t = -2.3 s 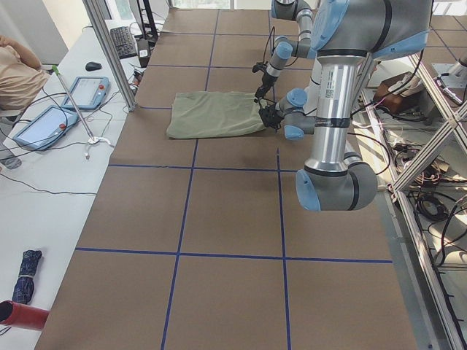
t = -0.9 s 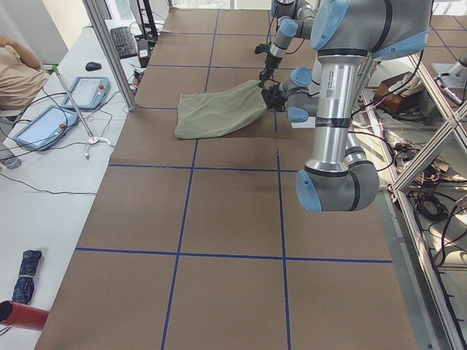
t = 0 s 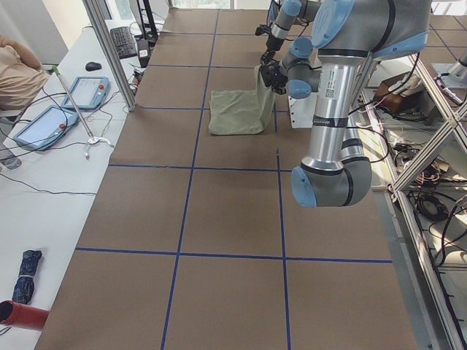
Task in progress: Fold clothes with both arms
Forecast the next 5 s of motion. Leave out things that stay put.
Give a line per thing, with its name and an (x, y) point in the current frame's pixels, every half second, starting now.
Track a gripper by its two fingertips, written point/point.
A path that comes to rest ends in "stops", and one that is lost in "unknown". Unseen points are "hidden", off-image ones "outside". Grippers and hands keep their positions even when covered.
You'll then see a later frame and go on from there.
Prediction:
olive green garment: (242, 109) (237, 112) (234, 114) (231, 114) stops
robot's left gripper: (271, 90)/(271, 90) (242, 102)/(242, 102) (223, 114)/(223, 113) (213, 120)/(213, 120) (210, 125)/(209, 118) (207, 125)/(209, 110) stops
robot's right gripper: (261, 71)/(261, 71) (237, 81)/(238, 81) (224, 89)/(225, 89) (217, 95)/(218, 94) (212, 94)/(216, 91) (217, 97)/(224, 90) (228, 105)/(231, 95) (213, 102)/(216, 90) (191, 88)/(195, 77) (193, 96)/(198, 87) (201, 104)/(205, 96)

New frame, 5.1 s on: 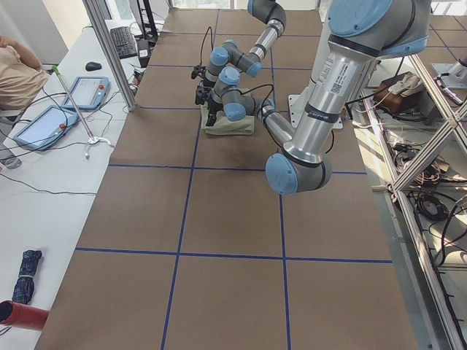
robot's left gripper: (208, 125)/(209, 110) (208, 125)/(209, 110) (208, 126)/(209, 111) (208, 127)/(210, 112) (208, 130)/(207, 116) (206, 131)/(205, 123) (206, 128)/(206, 127) (201, 128)/(201, 127) (197, 131)/(198, 129) (189, 137)/(194, 124) (182, 160)/(194, 146)
robot's right gripper: (202, 104)/(206, 98) (204, 101)/(204, 101) (199, 96)/(199, 95) (197, 95)/(199, 92) (195, 93)/(199, 83) (195, 93)/(200, 83) (195, 92)/(200, 82) (195, 92)/(200, 82) (196, 92)/(200, 82) (195, 81)/(197, 71) (204, 39)/(201, 30)

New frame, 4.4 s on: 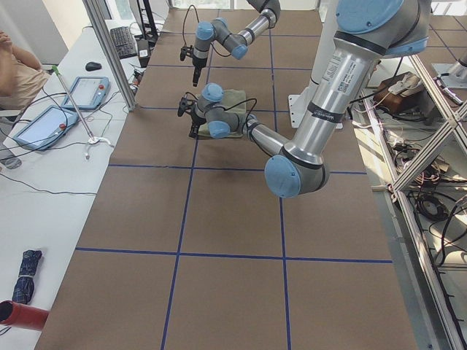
robot's left gripper: (191, 135)/(194, 125) (183, 153)/(194, 139) (179, 206)/(195, 189) (196, 248)/(209, 225) (212, 252)/(220, 226) (214, 251)/(222, 225) (217, 254)/(225, 228) (215, 249)/(224, 223) stops
robot's right gripper: (195, 85)/(198, 75) (201, 47)/(200, 38) (219, 15)/(216, 8) (235, 8)/(234, 2) (238, 5)/outside stops

